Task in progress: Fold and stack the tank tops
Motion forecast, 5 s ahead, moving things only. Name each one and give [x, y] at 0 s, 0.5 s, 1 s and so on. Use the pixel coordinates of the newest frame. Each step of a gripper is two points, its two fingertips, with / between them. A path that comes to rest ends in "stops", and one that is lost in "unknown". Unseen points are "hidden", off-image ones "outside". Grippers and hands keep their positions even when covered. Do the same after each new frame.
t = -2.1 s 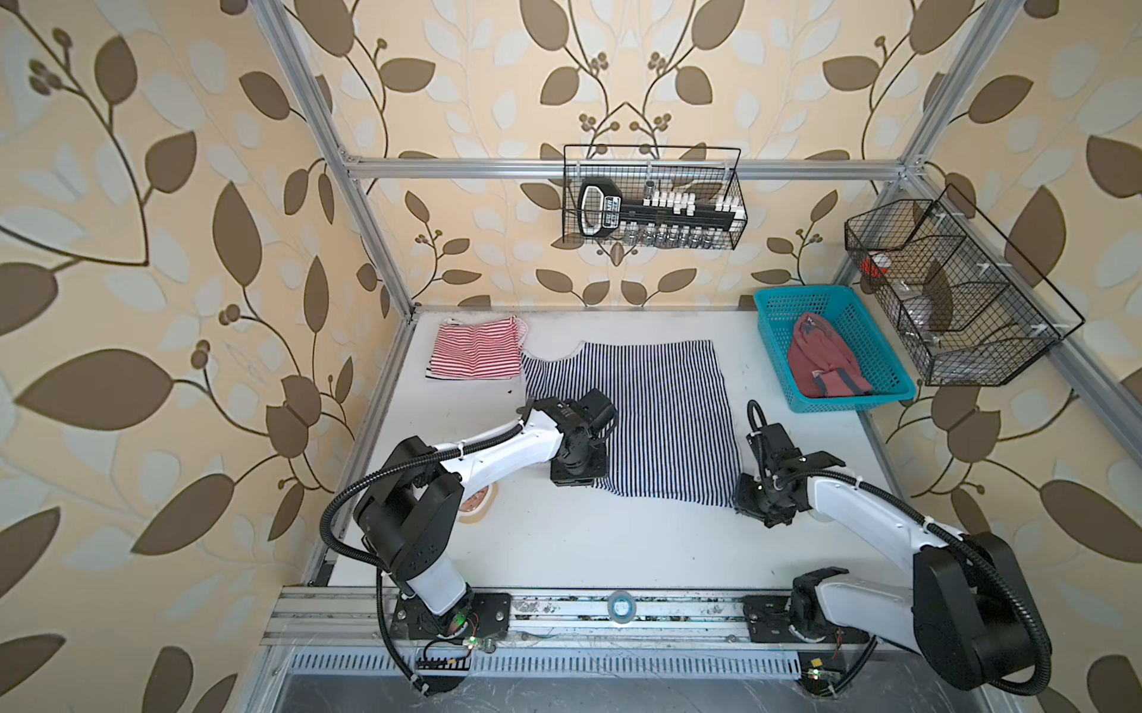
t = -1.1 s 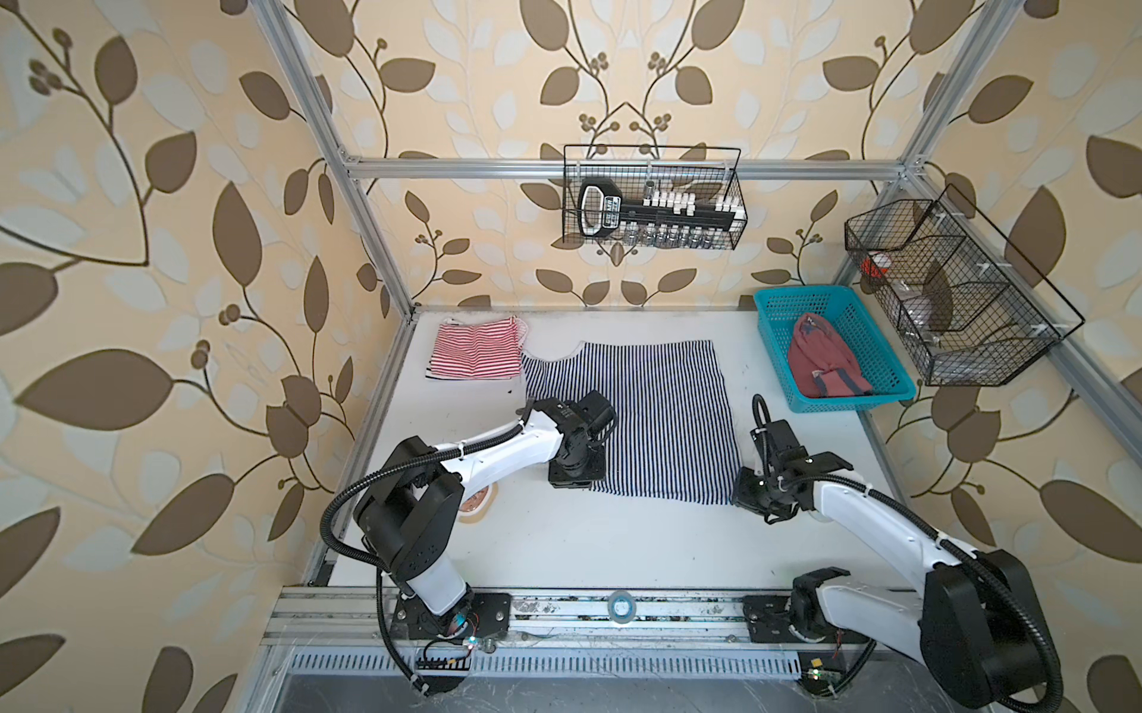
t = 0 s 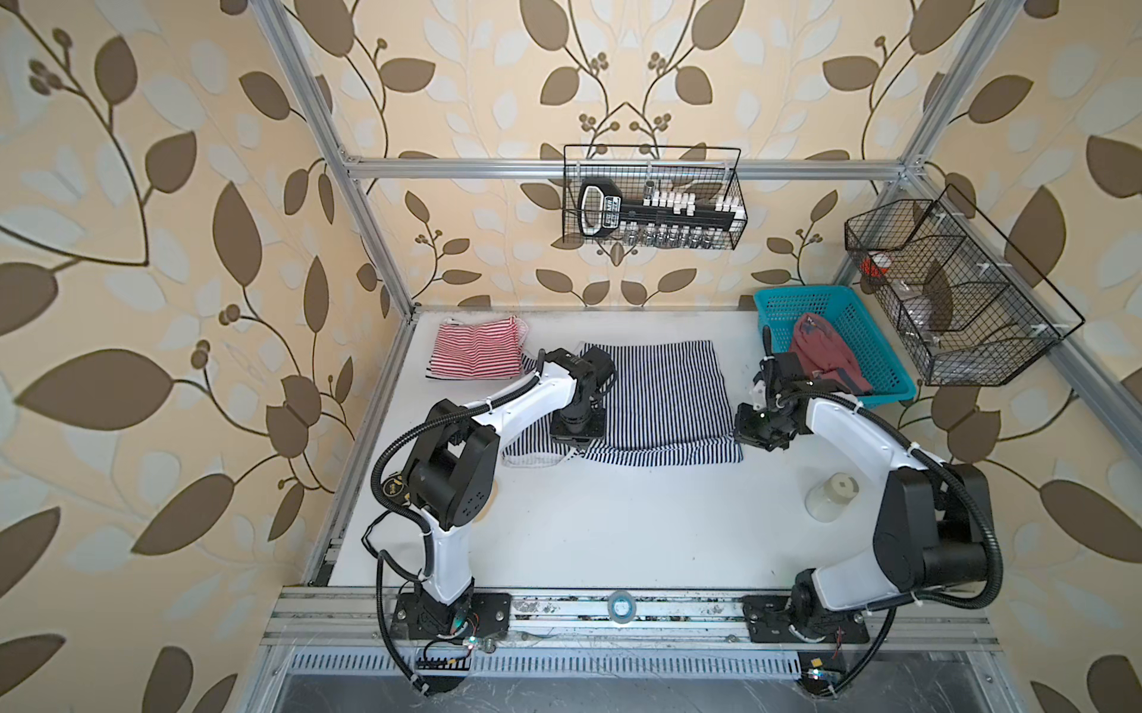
robot's left gripper: [585, 448]/[585, 448] [585, 440]/[586, 440] [587, 433]/[587, 433] [580, 413]/[591, 413] [540, 443]/[548, 443] [510, 460]/[530, 460] [500, 456]/[519, 454] [512, 459]/[514, 458] [498, 463]/[498, 463] stops
robot's right gripper: [737, 439]/[737, 439] [732, 427]/[732, 427] [731, 424]/[731, 425] [733, 415]/[739, 417] [702, 409]/[709, 411] [689, 425]/[696, 427] [689, 428]/[695, 430] [691, 433]/[696, 435] [696, 440]/[696, 440] [703, 449]/[703, 449] [707, 461]/[707, 461]

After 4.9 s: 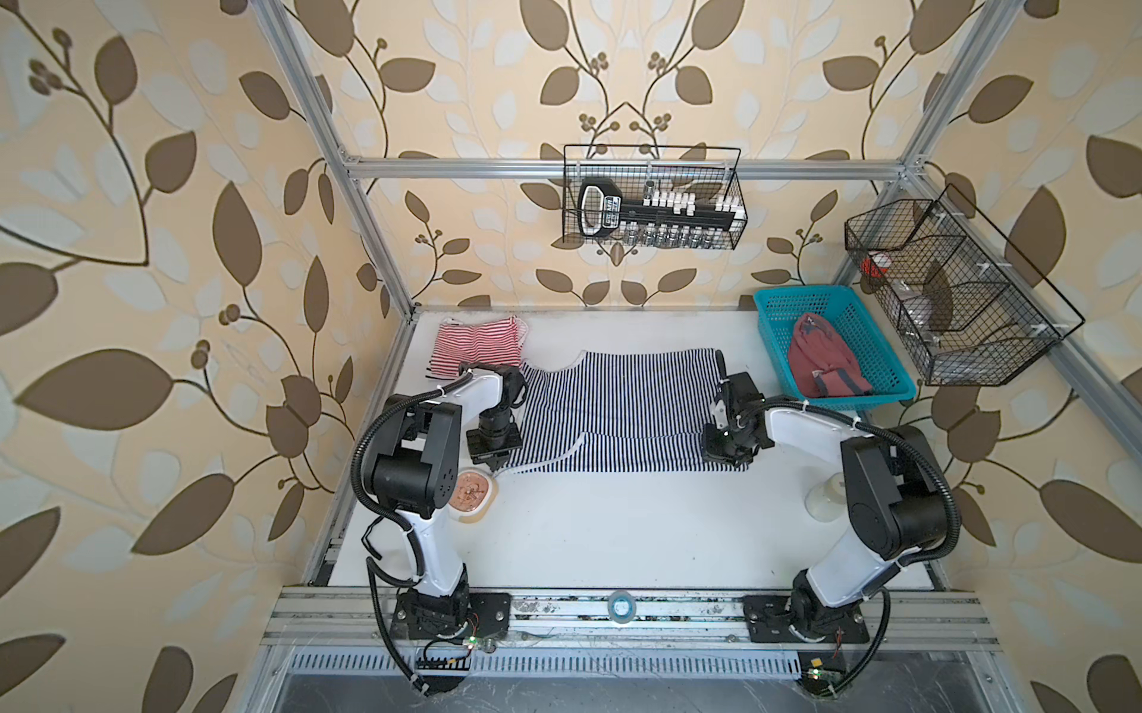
robot's left gripper: [493, 469]/[494, 469] [487, 438]/[496, 436] [539, 349]/[554, 342] [579, 354]/[593, 345] [587, 356]/[601, 346] [588, 354]/[599, 346] [591, 355]/[595, 351] [593, 355]/[593, 354] [594, 348]/[594, 348] [590, 360]/[590, 360] [590, 378]/[590, 378]
robot's right gripper: [707, 459]/[707, 460] [705, 447]/[713, 448] [723, 365]/[734, 369] [718, 350]/[729, 353] [716, 355]/[728, 360] [721, 352]/[732, 356] [720, 352]/[722, 353] [719, 353]/[719, 353] [721, 347]/[722, 347] [727, 353]/[727, 353] [731, 379]/[732, 379]

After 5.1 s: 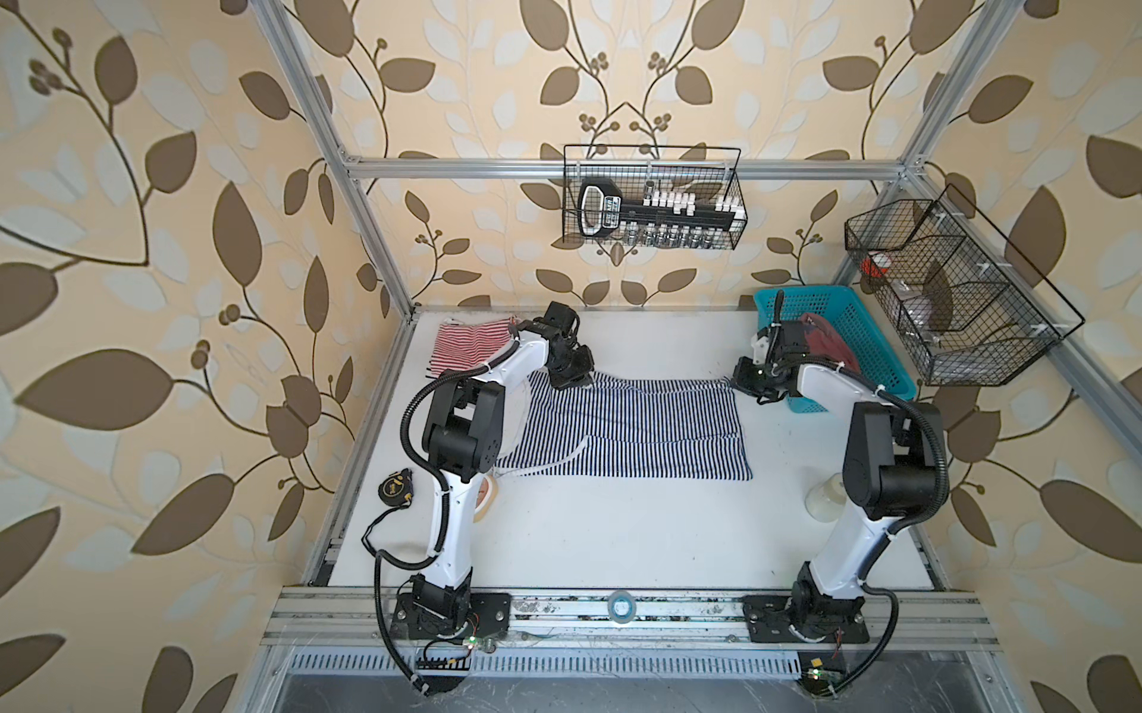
robot's left gripper: [593, 381]/[593, 381] [580, 412]/[589, 409] [577, 367]/[590, 363] [572, 374]/[585, 372] [559, 390]/[571, 388] [542, 384]/[556, 382] [526, 373]/[544, 371] [531, 374]/[542, 373] [529, 377]/[529, 377] [522, 387]/[522, 387] [522, 371]/[522, 371]
robot's right gripper: [733, 382]/[733, 382] [734, 403]/[734, 403] [734, 409]/[742, 411] [731, 404]/[741, 407] [712, 400]/[721, 403] [681, 387]/[689, 389] [675, 387]/[684, 389] [675, 392]/[683, 393] [687, 398]/[688, 398] stops

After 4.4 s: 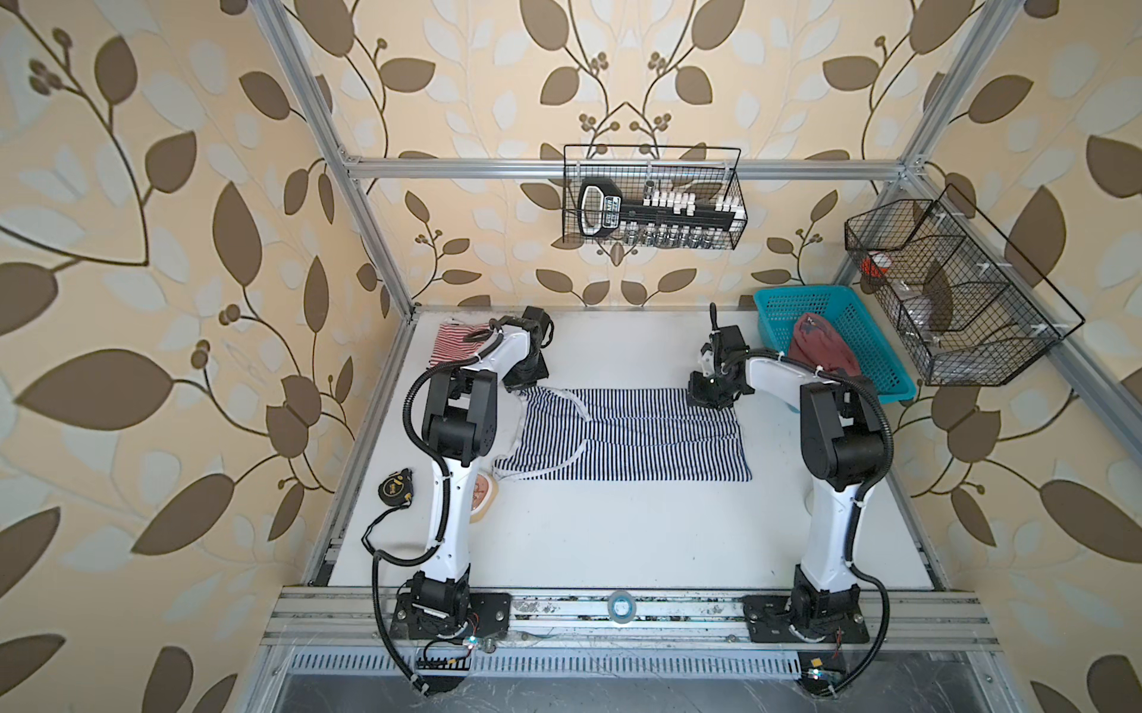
robot's left gripper: [523, 386]/[523, 386] [522, 374]/[523, 374] [517, 367]/[527, 362] [518, 343]/[529, 335] [577, 404]/[579, 404] [581, 389]/[582, 389] [607, 371]/[607, 371] [635, 369]/[636, 369] [650, 376]/[655, 376] [624, 337]/[645, 342] [561, 428]/[584, 428]
robot's right gripper: [690, 402]/[690, 402] [693, 404]/[693, 405] [694, 406]/[695, 406] [694, 392]/[700, 394] [690, 406]/[693, 406] [698, 417]/[701, 418] [701, 448]/[705, 448] [679, 483]/[683, 483] [649, 506]/[654, 505] [650, 502]/[661, 501] [684, 524]/[703, 524]

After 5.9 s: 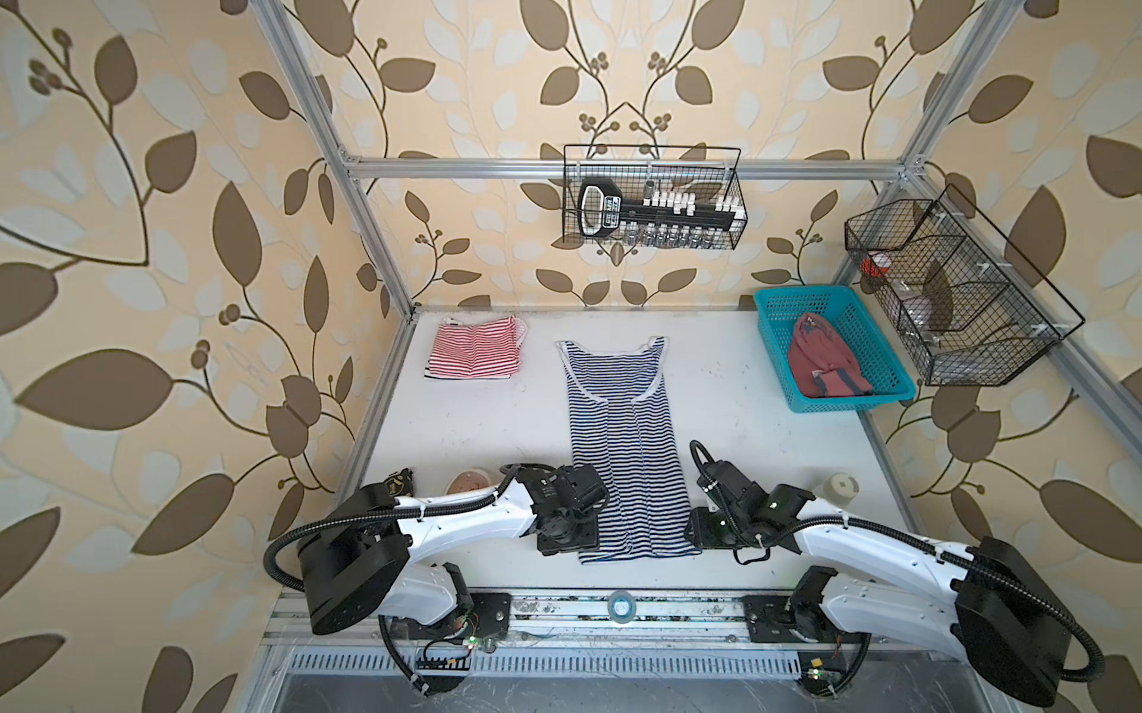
navy and white striped tank top: [626, 455] [626, 455] [627, 456] [628, 446] [628, 428] [628, 410] stops
robot's left gripper: [566, 545]/[594, 541] [576, 553]/[586, 551] [575, 552]/[575, 552] [573, 485]/[573, 485] [573, 430]/[573, 430] [578, 405]/[578, 405] [576, 404]/[579, 403] [574, 391]/[586, 385] [561, 382]/[565, 380] [597, 429]/[597, 429] [604, 414]/[605, 414]
robot's right gripper: [686, 536]/[704, 537] [685, 538]/[694, 539] [692, 548]/[692, 548] [681, 485]/[682, 485] [678, 435]/[679, 435] [672, 403]/[673, 404] [667, 399]/[672, 401] [670, 386]/[680, 392] [671, 385]/[674, 387] [643, 435]/[643, 435] [644, 400]/[645, 401]

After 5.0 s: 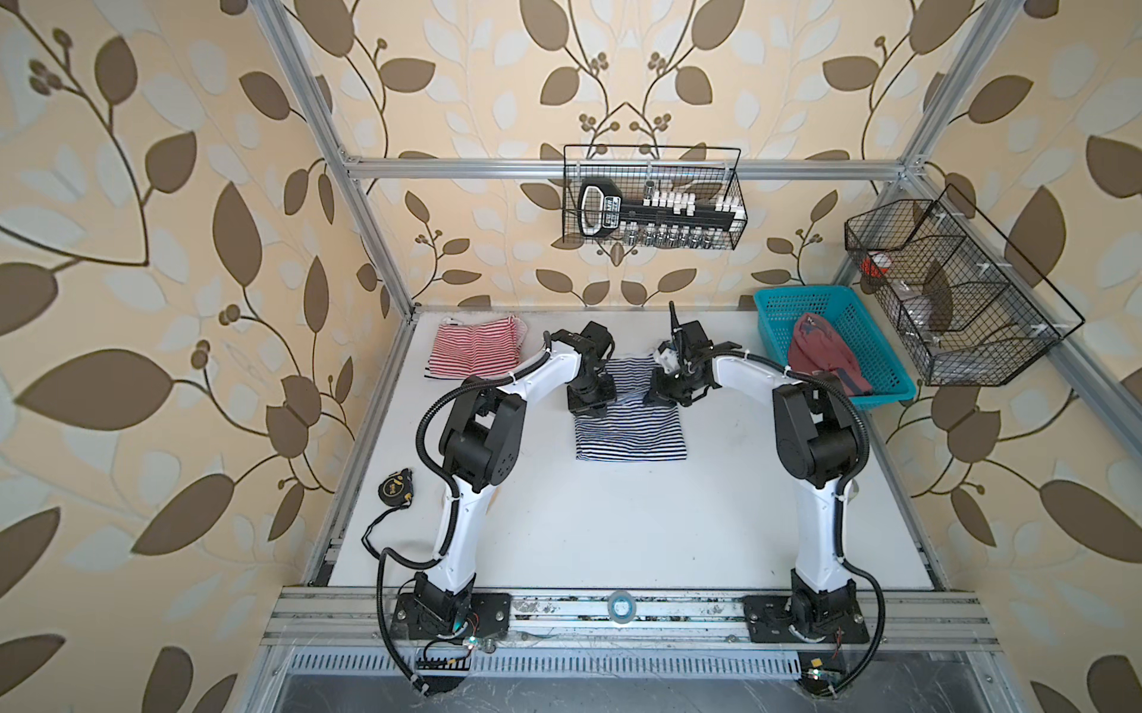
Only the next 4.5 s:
navy and white striped tank top: [628, 406] [628, 406] [628, 406] [628, 408] [628, 408] [628, 412] [626, 439] [625, 456] [622, 448] [619, 437]
robot's left gripper: [604, 414]/[605, 414] [582, 373]/[587, 371] [560, 431]/[581, 425] [566, 455]/[589, 448] [567, 462]/[586, 456] [582, 460]/[582, 460] [578, 489]/[579, 489] [569, 504]/[570, 504] [564, 456]/[565, 456] [567, 426]/[567, 426]
robot's right gripper: [644, 400]/[645, 401] [657, 380]/[660, 382] [675, 421]/[689, 426] [676, 444]/[692, 449] [674, 450]/[688, 454] [674, 456]/[678, 458] [677, 490]/[677, 490] [684, 500]/[685, 500] [681, 453]/[681, 453] [671, 418]/[671, 418]

